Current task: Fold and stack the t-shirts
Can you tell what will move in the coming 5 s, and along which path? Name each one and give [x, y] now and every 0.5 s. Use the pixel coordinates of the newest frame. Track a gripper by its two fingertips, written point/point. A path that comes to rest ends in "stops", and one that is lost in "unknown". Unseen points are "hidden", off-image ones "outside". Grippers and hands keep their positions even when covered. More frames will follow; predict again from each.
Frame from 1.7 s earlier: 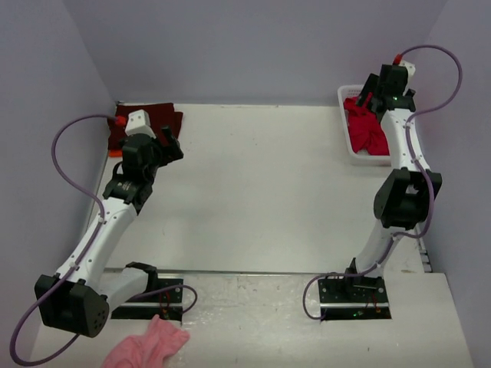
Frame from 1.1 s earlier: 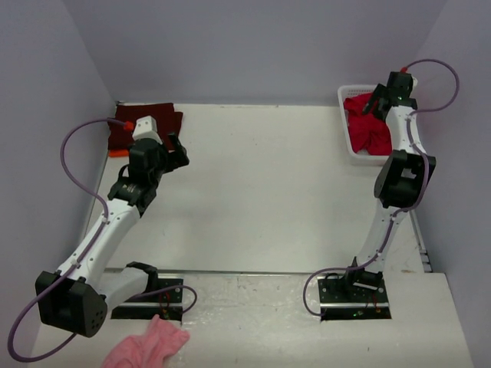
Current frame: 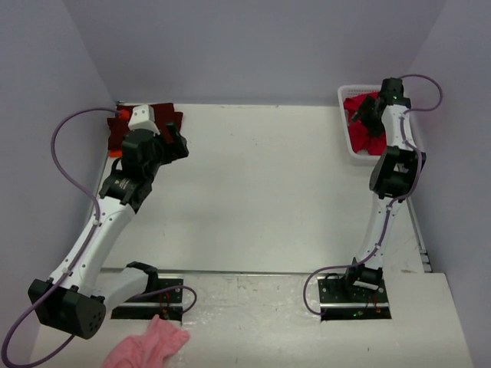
red t-shirt: [371, 123] [371, 123] [371, 123] [372, 119] [378, 93] [385, 60] [319, 110] [291, 174] [284, 179] stops
robot's left gripper: [158, 146]/[185, 139] [159, 141]/[186, 135] [159, 141]/[187, 135] [164, 152]/[191, 147] [172, 169]/[197, 163] [170, 171]/[196, 164] [150, 153]/[177, 142] [120, 139]/[151, 125] [159, 149]/[186, 145] [234, 188]/[253, 195] [261, 190]/[281, 198]
robot's right gripper: [352, 125]/[366, 134] [349, 134]/[363, 145] [354, 139]/[354, 139] [369, 102]/[369, 102] [392, 53]/[392, 53] outside outside [298, 124]/[298, 124] [277, 103]/[304, 100] [343, 117]/[373, 123] [316, 162]/[338, 166]

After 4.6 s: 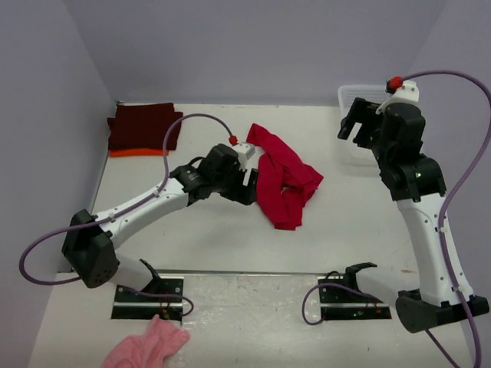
red t-shirt: [284, 179] [284, 179] [284, 179] [282, 177] [277, 176] [275, 176] [270, 175] [265, 173] [264, 173] [261, 171] [263, 161]
robot's left gripper: [237, 191]/[256, 198] [261, 188]/[281, 196] [244, 181]/[264, 187] [255, 189]/[260, 190] [246, 186]/[246, 186] [246, 185]/[246, 185] [244, 188]/[244, 188] [243, 191]/[243, 191] [244, 189]/[244, 189] [242, 188]/[242, 188] [216, 152]/[216, 152]
robot's right gripper: [343, 120]/[372, 126] [316, 165]/[337, 169] [310, 179]/[328, 183] [312, 175]/[328, 179] [313, 186]/[325, 190] [301, 194]/[312, 197] [296, 187]/[304, 189] [287, 178]/[303, 182] [284, 180]/[293, 182] [285, 179]/[285, 179] [306, 146]/[306, 146]

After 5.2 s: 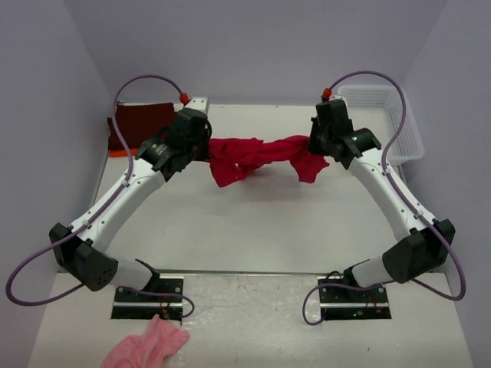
red t-shirt: [263, 157] [263, 160] [264, 168] [267, 181] [262, 188] [250, 192] stops
robot's left gripper: [204, 148]/[204, 148] [165, 148]/[165, 148] [143, 137]/[143, 137] [133, 130]/[133, 130] [165, 151]/[165, 151] [143, 149]/[171, 144] [237, 165]/[251, 170] [271, 191]/[282, 197] [288, 204]/[299, 212] [281, 206]/[289, 213] [277, 200]/[286, 206]
robot's right gripper: [312, 146]/[312, 146] [328, 153]/[328, 153] [334, 150]/[334, 150] [359, 159]/[359, 159] [302, 167]/[302, 167] [284, 157]/[307, 157] [313, 170]/[333, 173] [326, 177]/[343, 182] [336, 167]/[351, 173] [339, 164]/[355, 171] [339, 164]/[355, 171]

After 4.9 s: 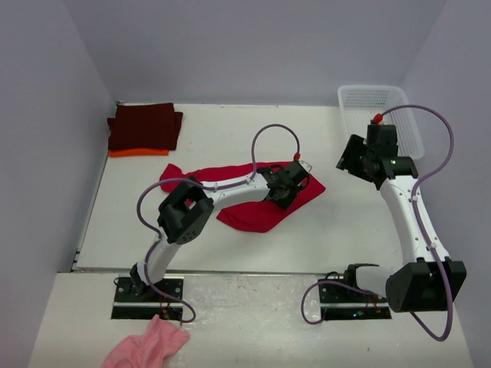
robot's left gripper: [277, 199]/[286, 205] [280, 199]/[288, 205] [283, 201]/[287, 204] [278, 198]/[278, 198] [275, 173]/[275, 173] [273, 176]/[273, 176] [272, 172]/[272, 172] [272, 169]/[272, 169] [270, 162]/[270, 162] [265, 154]/[265, 154] [260, 149]/[260, 149]
robot's right gripper: [339, 164]/[355, 171] [339, 164]/[355, 171] [338, 164]/[354, 171] [335, 169]/[350, 176] [330, 183]/[341, 187] [323, 186]/[334, 190] [318, 185]/[330, 188] [318, 183]/[328, 186] [319, 189]/[326, 191] [318, 187]/[322, 188] [318, 189]/[318, 189]

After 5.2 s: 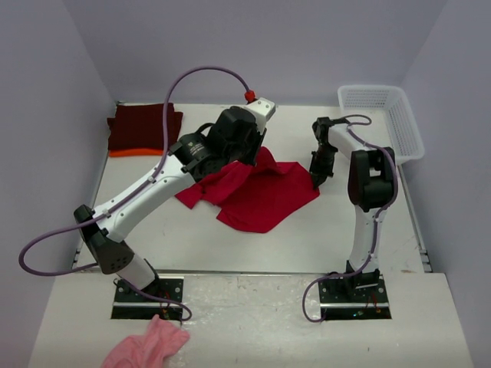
robot's left gripper: [259, 150]/[259, 150] [258, 155]/[258, 155] [246, 163]/[246, 163] [243, 160]/[243, 160] [241, 158]/[241, 158] [241, 161]/[241, 161] [242, 164]/[242, 164] stops
robot's right gripper: [315, 189]/[315, 189] [289, 203]/[294, 204] [288, 197]/[299, 198] [286, 199]/[294, 199] [289, 199]/[293, 199] [292, 199]/[292, 199] stops

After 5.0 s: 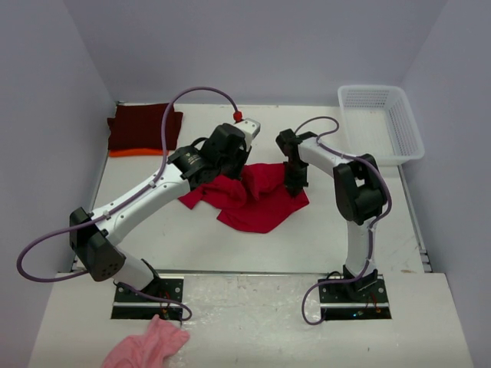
red t-shirt: [245, 193] [247, 193] [247, 192] [246, 189] [257, 162] [252, 153] [253, 159] [250, 173] [243, 195] [243, 207] [252, 206]
robot's left gripper: [242, 168]/[242, 168] [242, 171]/[242, 171] [242, 172]/[242, 172] [236, 163]/[236, 163] [216, 115]/[216, 115] [175, 107]/[175, 107] [134, 70]/[134, 70] [149, 68]/[149, 68] [69, 107]/[69, 107] [207, 92]/[207, 92] [201, 134]/[201, 134]
robot's right gripper: [293, 197]/[294, 197] [294, 196]/[295, 196] [295, 195]/[295, 195] [303, 168]/[303, 168] [338, 124]/[338, 124] [361, 97]/[361, 97] [373, 110]/[373, 110] [375, 107]/[375, 107] [416, 148]/[416, 148] [337, 138]/[337, 138] [320, 150]/[320, 150]

